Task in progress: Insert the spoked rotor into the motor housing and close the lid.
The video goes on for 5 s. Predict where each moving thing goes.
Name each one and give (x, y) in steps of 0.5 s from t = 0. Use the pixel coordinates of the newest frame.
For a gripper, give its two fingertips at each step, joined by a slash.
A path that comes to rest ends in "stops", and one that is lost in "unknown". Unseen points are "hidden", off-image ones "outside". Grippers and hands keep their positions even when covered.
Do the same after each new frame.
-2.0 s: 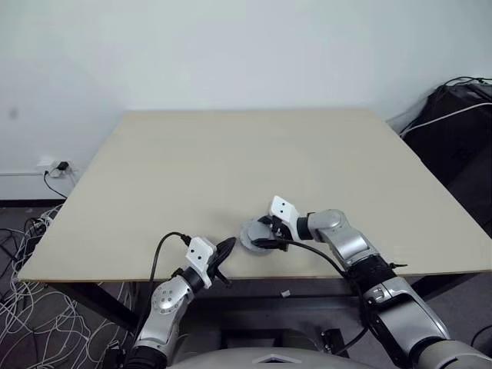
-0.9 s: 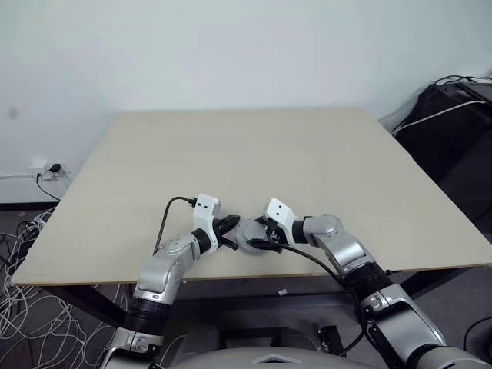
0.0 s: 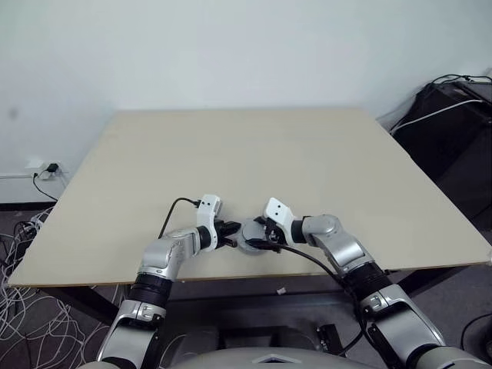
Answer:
right gripper: (246, 241)/(254, 220) (246, 242)/(258, 218) (254, 244)/(268, 219) (265, 232)/(289, 229) (268, 229)/(278, 241) (260, 230)/(269, 244) (254, 229)/(263, 245) (249, 230)/(258, 245) (247, 233)/(255, 247) (245, 236)/(252, 248) (244, 231)/(251, 243)

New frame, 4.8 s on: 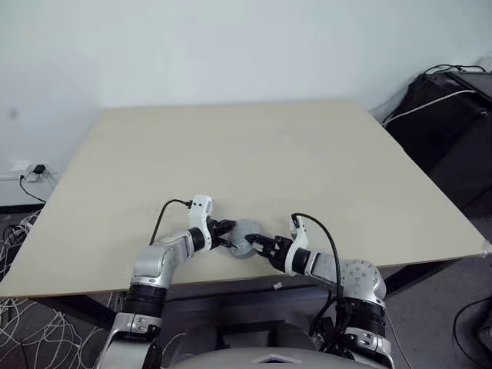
grey round lidded motor housing: (244, 239) (243, 224) (241, 209) (238, 198) (226, 203) (222, 211) (220, 213) (220, 214) (203, 211) (182, 188) (179, 186)
left gripper: (236, 222)/(231, 245) (228, 219)/(224, 240) (220, 217)/(217, 234) (213, 212)/(210, 228) (215, 206)/(215, 223) (215, 202)/(214, 225) (215, 203)/(213, 224) (215, 205)/(213, 224) (199, 202)/(198, 221) (177, 180)/(178, 198) (175, 176)/(177, 194)
right gripper: (244, 237)/(251, 248) (244, 222)/(251, 234) (244, 207)/(251, 220) (242, 195)/(249, 209) (231, 200)/(239, 214) (226, 208)/(234, 222) (225, 210)/(232, 223) (222, 210)/(231, 227) (240, 222)/(260, 215) (242, 227)/(265, 208) (245, 229)/(268, 209)

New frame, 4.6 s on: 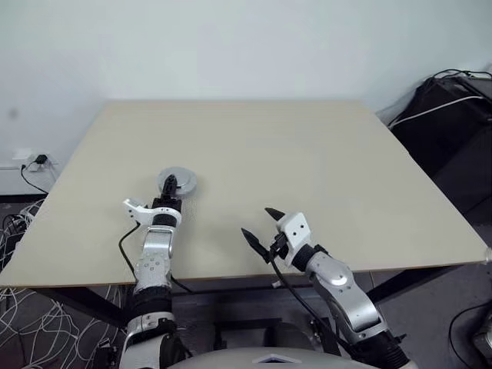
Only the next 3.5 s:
grey round lidded motor housing: (178, 182) (180, 186) (182, 191) (182, 194) (183, 196) stops
left gripper: (172, 175)/(174, 193) (176, 176)/(177, 195) (179, 177)/(181, 196) (178, 185)/(183, 200) (173, 196)/(188, 203) (167, 208)/(193, 207) (169, 213)/(201, 213) (170, 213)/(203, 216)
right gripper: (241, 228)/(264, 208) (246, 229)/(269, 210) (250, 231)/(274, 212) (256, 230)/(281, 214) (266, 228)/(294, 216) (277, 225)/(306, 218) (297, 226)/(329, 222) (309, 225)/(344, 226)

